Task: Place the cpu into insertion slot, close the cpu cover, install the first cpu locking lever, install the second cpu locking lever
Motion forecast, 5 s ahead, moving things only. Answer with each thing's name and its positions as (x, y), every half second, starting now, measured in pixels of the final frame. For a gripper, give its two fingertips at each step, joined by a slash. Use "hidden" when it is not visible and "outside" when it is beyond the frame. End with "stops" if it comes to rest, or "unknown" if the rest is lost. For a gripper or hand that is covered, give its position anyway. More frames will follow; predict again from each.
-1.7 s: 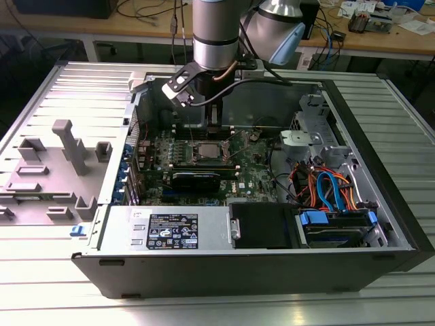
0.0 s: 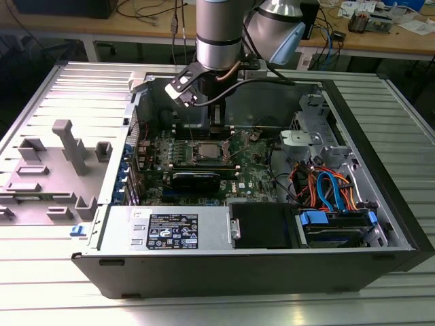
gripper: (215, 138)/(215, 138) (215, 138)/(215, 138) (215, 137)/(215, 137) (215, 134)/(215, 134) (215, 133)/(215, 133) (215, 133)/(215, 133) (215, 133)/(215, 133) (215, 133)/(215, 133) (216, 131)/(216, 131) (221, 132)/(221, 131) (222, 130)/(222, 130)

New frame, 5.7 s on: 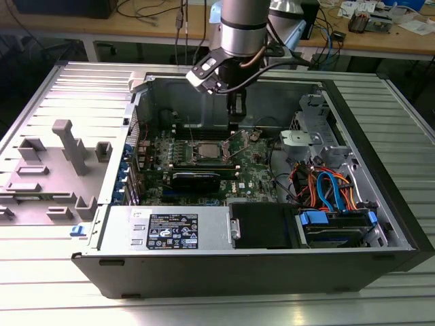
gripper: (231, 130)/(231, 129) (244, 130)/(244, 129) (252, 130)/(252, 130) (258, 132)/(258, 132) (257, 135)/(257, 135) (255, 138)/(255, 138) (253, 139)/(253, 139) (250, 139)/(250, 139) (248, 138)/(248, 138) (245, 138)/(244, 138) (244, 138)/(244, 138)

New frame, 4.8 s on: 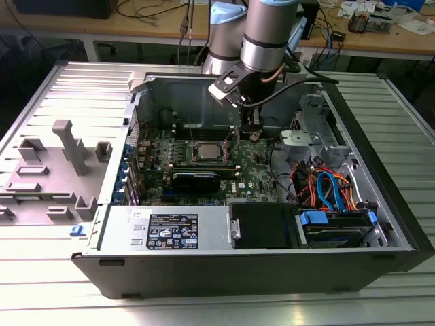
metal CPU socket cover: (232, 142) (232, 142) (232, 142) (231, 142) (230, 141) (229, 141) (228, 141) (227, 141) (223, 143) (217, 146) (212, 149)
gripper: (244, 138)/(244, 138) (243, 138)/(243, 138) (243, 138)/(243, 138) (242, 138)/(242, 138) (240, 138)/(240, 138) (237, 138)/(237, 138) (236, 138)/(236, 138) (235, 138)/(234, 138) (233, 138)/(233, 138) (232, 138)/(232, 138) (229, 138)/(229, 138)

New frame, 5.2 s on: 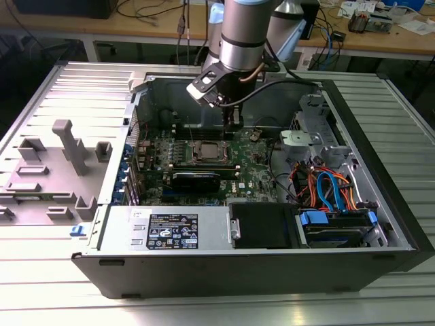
gripper: (227, 138)/(227, 138) (222, 139)/(222, 138) (218, 139)/(218, 139) (216, 139)/(216, 139) (212, 139)/(212, 139) (208, 140)/(208, 140) (204, 142)/(204, 142) (200, 145)/(200, 145) (198, 147)/(198, 147) stops

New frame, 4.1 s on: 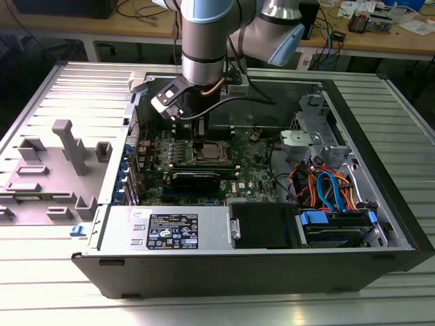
gripper: (198, 147)/(198, 147) (197, 149)/(197, 149) (197, 150)/(197, 149) (197, 150)/(197, 150) (197, 150)/(197, 150) (198, 149)/(198, 149) (207, 150)/(207, 149) (211, 150)/(211, 149) stops

